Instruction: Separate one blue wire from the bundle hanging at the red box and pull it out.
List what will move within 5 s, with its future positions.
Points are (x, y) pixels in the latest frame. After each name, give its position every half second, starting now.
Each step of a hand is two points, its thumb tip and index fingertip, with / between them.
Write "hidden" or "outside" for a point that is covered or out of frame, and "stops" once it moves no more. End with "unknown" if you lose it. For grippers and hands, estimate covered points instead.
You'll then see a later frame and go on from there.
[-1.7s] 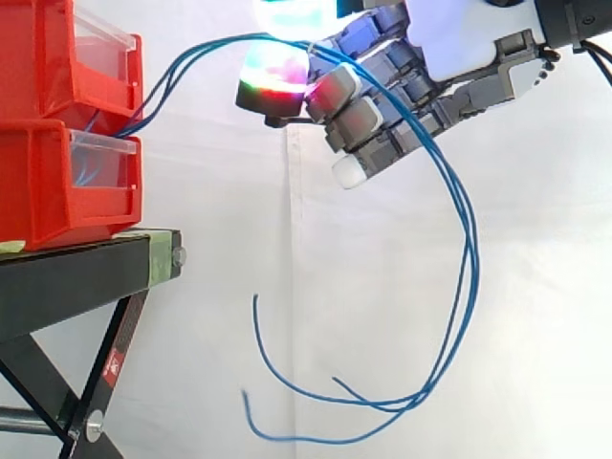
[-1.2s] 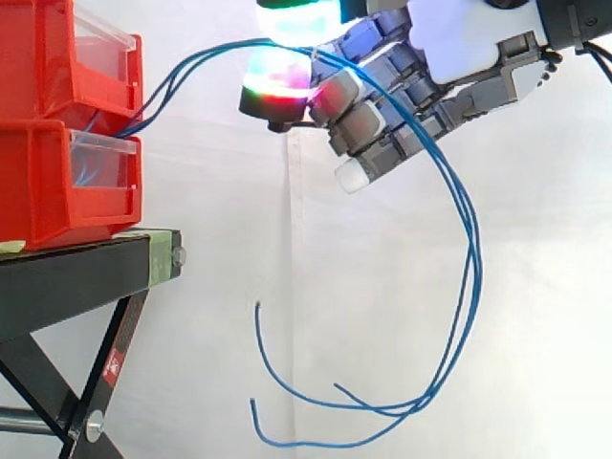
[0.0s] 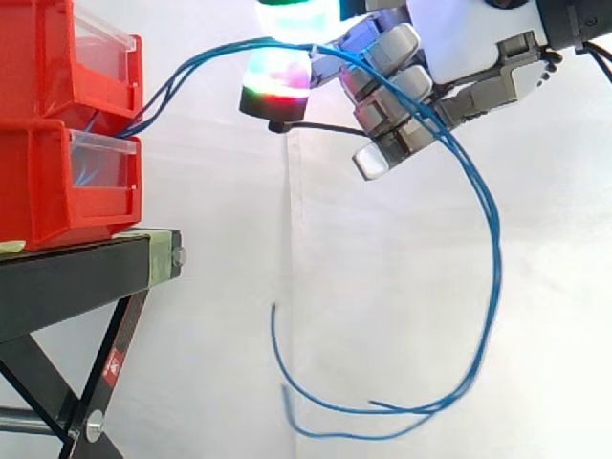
blue wire: (361, 186) (356, 186) (352, 184) (331, 192) (337, 192) (365, 184) (371, 179) (378, 174) (372, 177) (363, 178) (343, 177)
bundle of blue wires: (356, 224) (348, 225) (341, 221) (310, 227) (321, 234) (355, 230) (362, 225) (369, 220) (360, 223) (347, 224) (324, 221)
five-fingered robot hand: (294, 37)/(280, 55) (302, 50)/(279, 55) (287, 27)/(279, 55) (286, 24)/(279, 54) (285, 25)/(277, 50) (285, 24)/(277, 50) (286, 24)/(278, 49) (287, 24)/(278, 49) (287, 24)/(278, 49) (288, 23)/(278, 47) (286, 12)/(276, 36)

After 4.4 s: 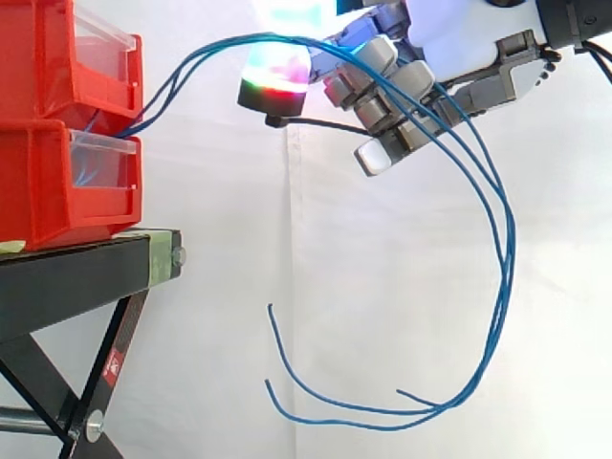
blue wire: (367, 179) (347, 177) (326, 175) (337, 173) (345, 177) (343, 178) (333, 176) (348, 172) (347, 170) (340, 172) (336, 177)
bundle of blue wires: (352, 225) (329, 221) (306, 218) (318, 221) (315, 237) (311, 232) (299, 235) (319, 238) (320, 239) (310, 238) (300, 235)
five-fingered robot hand: (288, 25)/(278, 49) (286, 14)/(276, 38) (285, 4)/(274, 28) (296, 11)/(274, 27) (284, 1)/(272, 26) (286, 1)/(272, 26) (293, 6)/(273, 27) (297, 15)/(274, 30) (307, 25)/(276, 32) (310, 28)/(276, 32) (298, 14)/(275, 31)

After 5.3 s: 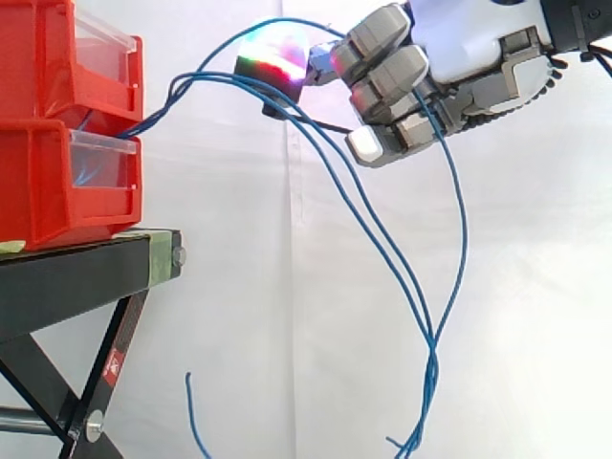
blue wire: (338, 180) (341, 178) (339, 179) (325, 189) (328, 189) (330, 189) (339, 179) (341, 181) (324, 190) stops
bundle of blue wires: (298, 231) (306, 236) (305, 240) (289, 241) (292, 242) (295, 241) (306, 245) (309, 243) (289, 242) stops
five-fingered robot hand: (289, 0)/(275, 30) (291, 0)/(280, 32) (296, 0)/(281, 35) (306, 0)/(279, 34) (308, 5)/(279, 34) (307, 3)/(280, 32) (305, 0)/(280, 31) (306, 2)/(278, 35) (310, 12)/(277, 36) (312, 26)/(277, 36) (315, 39)/(277, 37)

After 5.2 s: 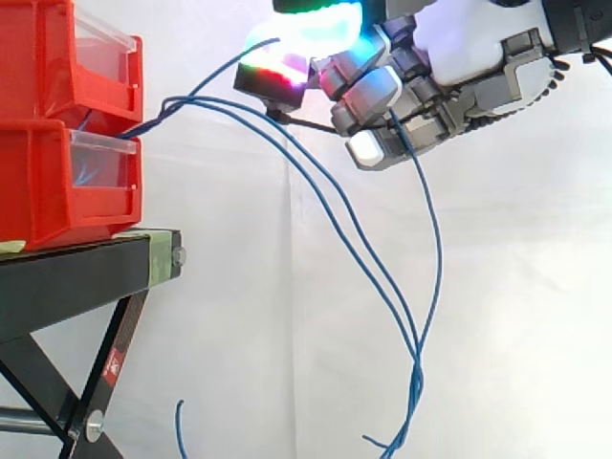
blue wire: (324, 191) (326, 190) (332, 187) (339, 185) (340, 185) (337, 185) (328, 186) (323, 186) (325, 182) (327, 182) (330, 190)
bundle of blue wires: (289, 243) (291, 242) (297, 241) (304, 240) (306, 240) (302, 240) (290, 240) (286, 240) (289, 240) (292, 243) (292, 247)
five-fingered robot hand: (316, 44)/(277, 37) (309, 41)/(278, 35) (307, 39)/(279, 33) (305, 37)/(278, 32) (304, 36)/(278, 32) (304, 35)/(277, 32) (302, 34)/(276, 29) (301, 32)/(274, 26) (300, 30)/(273, 24) (300, 30)/(276, 29) (301, 37)/(286, 45)

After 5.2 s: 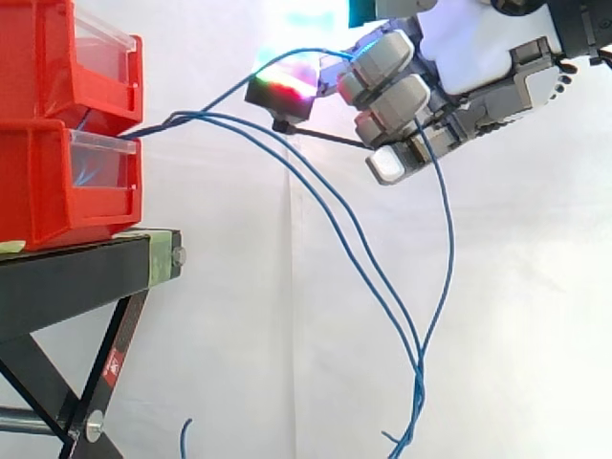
blue wire: (331, 193) (326, 186) (321, 178) (333, 176) (349, 175) (351, 175) (322, 175) (322, 175) (321, 174) (319, 173) (324, 171)
bundle of blue wires: (293, 249) (279, 243) (266, 237) (277, 235) (295, 234) (297, 233) (260, 225) (260, 226) (260, 227) (258, 225) (266, 222)
five-fingered robot hand: (301, 40)/(290, 51) (309, 22)/(289, 36) (317, 4)/(289, 22) (321, 0)/(289, 18) (323, 0)/(289, 17) (321, 0)/(281, 17) (325, 0)/(281, 13) (325, 0)/(281, 12) (325, 2)/(281, 11) (325, 6)/(281, 8) (323, 15)/(277, 5)

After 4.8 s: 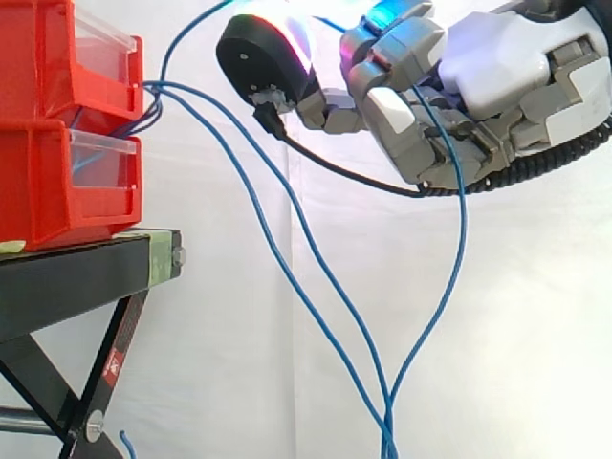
blue wire: (318, 172) (335, 170) (330, 172) (338, 184) (346, 196) (354, 207) (362, 222) (363, 230) (360, 231) (361, 235) (365, 240)
bundle of blue wires: (256, 224) (281, 220) (276, 223) (274, 232) (271, 242) (273, 249) (283, 259) (287, 260) (287, 255) (286, 256) (291, 257)
five-fingered robot hand: (324, 9)/(280, 6) (322, 24)/(273, 3) (323, 21)/(267, 8) (321, 29)/(277, 10) (319, 37)/(288, 12) (321, 44)/(291, 16) (328, 45)/(293, 60) (335, 49)/(305, 110) (339, 55)/(316, 142) (335, 63)/(324, 157) (338, 77)/(337, 167)

